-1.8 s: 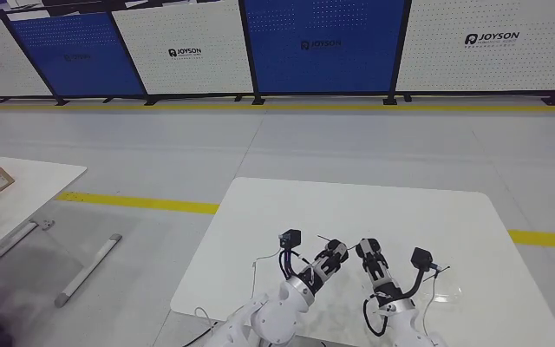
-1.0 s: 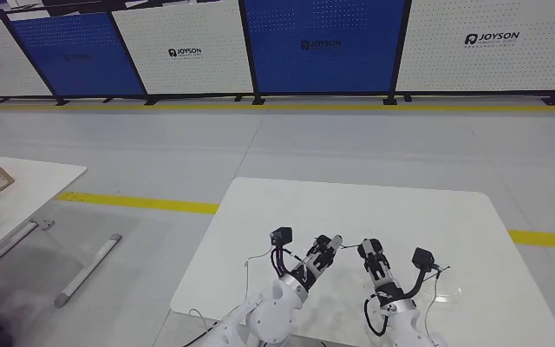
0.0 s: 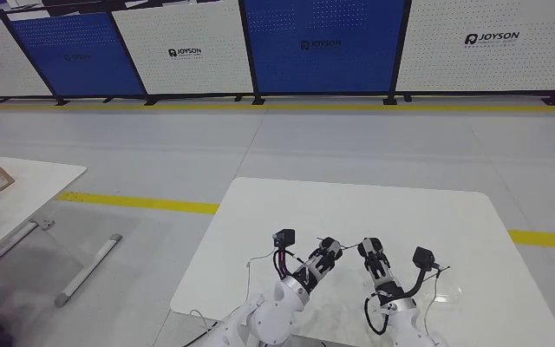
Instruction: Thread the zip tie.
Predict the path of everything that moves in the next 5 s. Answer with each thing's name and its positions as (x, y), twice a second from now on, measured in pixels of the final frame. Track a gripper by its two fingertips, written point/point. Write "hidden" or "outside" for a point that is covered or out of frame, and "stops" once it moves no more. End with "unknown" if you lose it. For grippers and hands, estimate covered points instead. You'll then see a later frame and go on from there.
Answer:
black zip tie: (346, 245) (344, 237) (341, 229) (340, 223) (343, 224) (345, 226) (348, 228) (351, 232) (353, 236) stops
robot's left gripper: (340, 241)/(340, 241) (335, 232)/(335, 232) (333, 227)/(333, 227) (329, 222)/(329, 222) (332, 222)/(332, 222) (335, 224)/(335, 223) (338, 225)/(338, 225) (341, 229)/(341, 229) (344, 233)/(344, 232) (346, 236)/(346, 236) (346, 238)/(346, 237)
robot's right gripper: (363, 238)/(363, 239) (364, 237)/(374, 249) (373, 239)/(387, 252) (352, 246)/(391, 249) (344, 253)/(382, 254) (344, 250)/(381, 254) (342, 249)/(378, 252) (345, 244)/(362, 245) (344, 243)/(360, 243) (344, 244)/(356, 243) (350, 244)/(350, 244)

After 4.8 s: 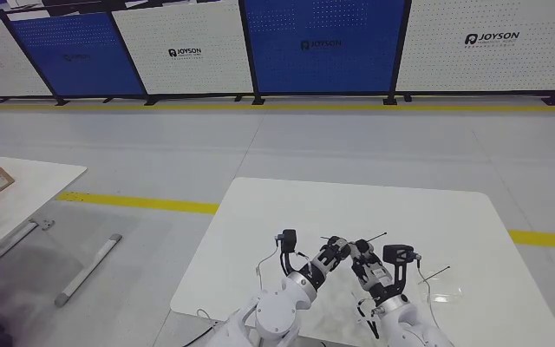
black zip tie: (355, 240) (354, 239) (351, 239) (347, 237) (341, 236) (340, 236) (334, 229) (336, 230) (328, 227) (316, 221) (307, 217)
robot's left gripper: (346, 238)/(346, 238) (347, 238)/(347, 238) (347, 235)/(347, 235) (345, 230)/(345, 230) (344, 226)/(344, 225) (344, 226)/(344, 225) (332, 218)/(332, 217) (335, 220)/(335, 219) (322, 214)/(322, 213) (308, 209)/(308, 208) (308, 209)/(308, 208)
robot's right gripper: (346, 243)/(354, 243) (350, 244)/(350, 244) (348, 245)/(349, 245) (348, 245)/(348, 245) (347, 247)/(347, 247) (346, 247)/(347, 247) (351, 243)/(378, 244) (376, 242)/(400, 246) (407, 233)/(417, 244) (461, 234)/(453, 250) (461, 234)/(453, 251)

